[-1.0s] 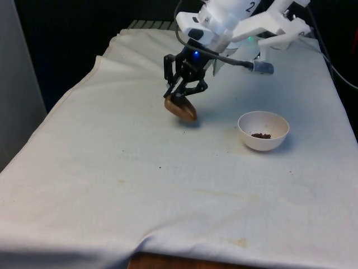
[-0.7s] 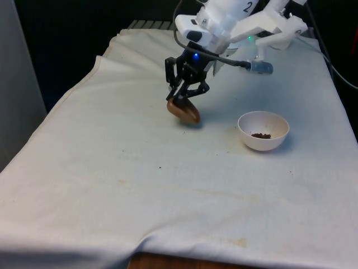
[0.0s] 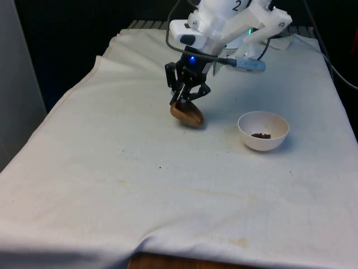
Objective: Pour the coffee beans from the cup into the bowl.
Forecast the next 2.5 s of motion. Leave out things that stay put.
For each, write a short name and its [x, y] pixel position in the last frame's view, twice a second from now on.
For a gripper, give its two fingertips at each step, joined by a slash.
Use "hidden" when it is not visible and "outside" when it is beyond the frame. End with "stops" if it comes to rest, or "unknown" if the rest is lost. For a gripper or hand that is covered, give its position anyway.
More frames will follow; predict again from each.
black robot gripper: [171, 105]/[180, 108] [172, 107]/[181, 110] [173, 109]/[181, 112] [172, 110]/[181, 112] [167, 106]/[182, 112] [160, 99]/[189, 112]

